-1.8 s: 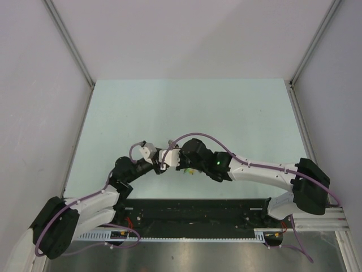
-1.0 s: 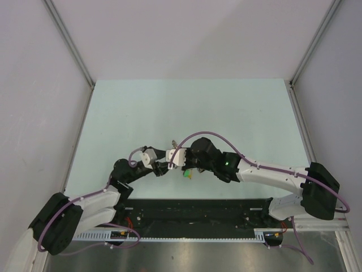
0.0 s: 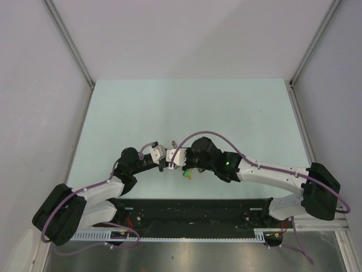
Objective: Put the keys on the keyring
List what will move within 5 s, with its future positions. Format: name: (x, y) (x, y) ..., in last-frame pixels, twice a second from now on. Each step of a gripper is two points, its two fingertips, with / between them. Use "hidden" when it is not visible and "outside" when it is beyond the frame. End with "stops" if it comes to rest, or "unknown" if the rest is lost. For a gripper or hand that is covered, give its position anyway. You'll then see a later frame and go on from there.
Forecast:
large metal keyring with coloured key tags: (182, 158) (182, 158) (183, 157) (182, 153) (179, 151) (178, 151) (178, 151) (178, 151) (178, 151) (180, 153) (182, 159)
robot's left gripper: (181, 153)/(181, 155) (181, 153)/(181, 153) (179, 156)/(179, 156) (177, 160)/(177, 160) (168, 149)/(168, 149) (168, 148)/(168, 148) (168, 147)/(168, 147) (168, 147)/(168, 147) (168, 147)/(168, 147) (170, 150)/(170, 150) (177, 156)/(177, 156)
robot's right gripper: (182, 153)/(182, 153) (182, 153)/(182, 153) (197, 136)/(206, 124) (202, 146)/(213, 138) (196, 164)/(203, 160) (201, 177)/(207, 174) (200, 177)/(204, 175) (198, 174)/(202, 173) (200, 172)/(200, 172) (202, 171)/(202, 171) (208, 161)/(208, 161)

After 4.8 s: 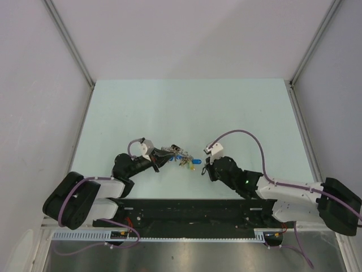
large metal keyring with coloured key tags: (182, 156) (183, 163) (183, 167) stops
key with black tag: (205, 169) (202, 157) (189, 156) hidden hidden hidden hidden hidden hidden hidden (206, 164)
robot's left gripper: (174, 153)/(174, 153) (179, 157)/(179, 157) (180, 159)/(180, 159) (181, 160)/(181, 160) (181, 161)/(181, 161) (181, 161)/(181, 161) (181, 161)/(181, 161) (182, 162)/(182, 162) (182, 163)/(182, 163) (182, 163)/(182, 163) (177, 159)/(177, 159)
robot's right gripper: (206, 166)/(206, 166) (203, 159)/(203, 159) (193, 160)/(193, 160) (189, 160)/(189, 160) (188, 160)/(188, 160) (189, 162)/(189, 162) (188, 162)/(188, 162) (189, 163)/(189, 163) (188, 163)/(188, 163) (188, 162)/(188, 162) (212, 161)/(212, 161)

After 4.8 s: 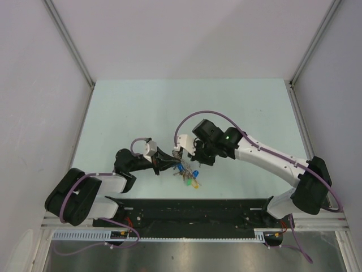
key with black tag: (199, 163) (220, 167) (220, 165) (215, 163) (215, 163) (215, 163) (215, 163) (214, 162) (212, 159) (197, 159) (187, 161)
robot's left gripper: (180, 160)/(180, 160) (173, 156)/(173, 156) (172, 155)/(172, 155) (172, 155)/(172, 155) (172, 156)/(172, 156) (172, 157)/(172, 157) (172, 157)/(172, 157) (172, 157)/(172, 157) (173, 158)/(173, 158) (176, 161)/(176, 161) (178, 164)/(178, 164)
robot's right gripper: (201, 162)/(201, 162) (225, 164)/(225, 164) (214, 159)/(214, 158) (209, 156)/(213, 149) (212, 158)/(217, 154) (213, 157)/(216, 155) (212, 158)/(214, 157) (214, 160)/(214, 159) (213, 157)/(213, 157) (196, 155)/(196, 155) (185, 159)/(185, 159)

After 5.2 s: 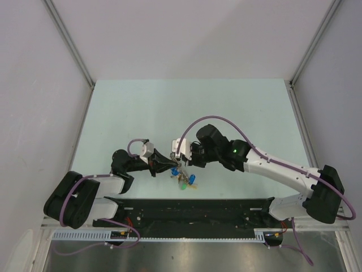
robot's left gripper: (178, 164)/(178, 164) (178, 164)/(178, 164) (178, 164)/(178, 164) (178, 164)/(178, 164) (179, 164)/(179, 164) (178, 159)/(178, 159) (178, 155)/(178, 155) (176, 150)/(178, 152) (170, 143)/(175, 149) (181, 142)/(183, 155) (184, 150)/(184, 158)

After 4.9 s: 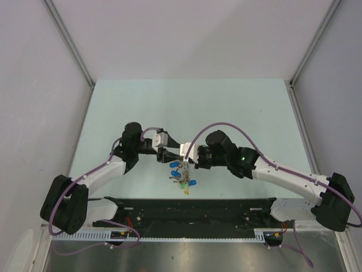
robot's left gripper: (184, 148)/(184, 157) (187, 155)/(186, 161) (187, 158)/(187, 162) (188, 159)/(188, 159) (188, 157)/(188, 157) (186, 155)/(186, 155) (182, 147)/(184, 151) (182, 144)/(184, 153) (188, 157)/(188, 163) (189, 161)/(189, 165) (190, 161)/(190, 161)

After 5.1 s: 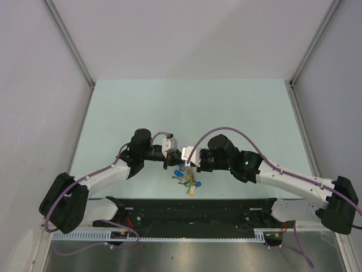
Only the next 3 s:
large metal keyring with coloured key tags: (187, 173) (187, 171) (187, 169) (190, 165) (207, 127) (220, 130) (223, 139)
robot's left gripper: (190, 161)/(190, 161) (188, 156)/(188, 156) (186, 150)/(187, 154) (172, 132)/(182, 144) (142, 120)/(161, 123) (120, 134)/(140, 136) (107, 147)/(128, 148)
robot's right gripper: (192, 161)/(192, 161) (192, 162)/(192, 162) (190, 160)/(190, 160) (195, 151)/(195, 151) (216, 106)/(216, 106) (224, 143)/(224, 143) (219, 149)/(233, 147)

